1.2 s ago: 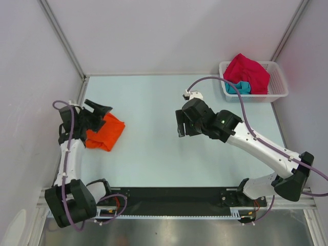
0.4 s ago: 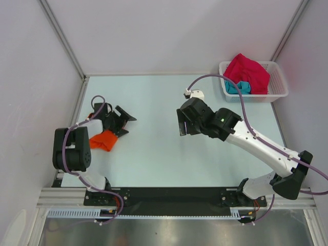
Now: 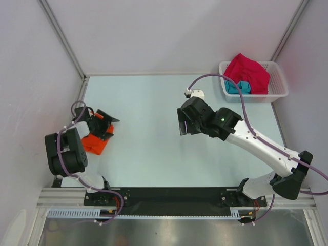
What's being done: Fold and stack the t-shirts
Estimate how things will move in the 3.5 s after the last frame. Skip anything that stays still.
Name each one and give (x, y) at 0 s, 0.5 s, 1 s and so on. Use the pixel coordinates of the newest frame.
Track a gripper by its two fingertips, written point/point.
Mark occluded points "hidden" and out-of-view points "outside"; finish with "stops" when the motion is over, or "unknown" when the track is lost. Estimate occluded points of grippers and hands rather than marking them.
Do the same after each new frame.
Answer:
folded orange t-shirt: (95, 134) (85, 138) (80, 138) (77, 136) stops
robot's left gripper: (113, 134)/(118, 121) (100, 141)/(104, 127) (97, 141)/(101, 126) (93, 135)/(97, 120) (103, 107)/(112, 96) (139, 97)/(152, 103) (150, 117)/(164, 127) (137, 118)/(153, 128)
robot's right gripper: (181, 128)/(196, 125) (180, 128)/(195, 125) (180, 128)/(194, 126) (179, 129)/(193, 126) (175, 130)/(189, 127) (168, 134)/(182, 131) (167, 130)/(183, 129) (174, 124)/(190, 124)

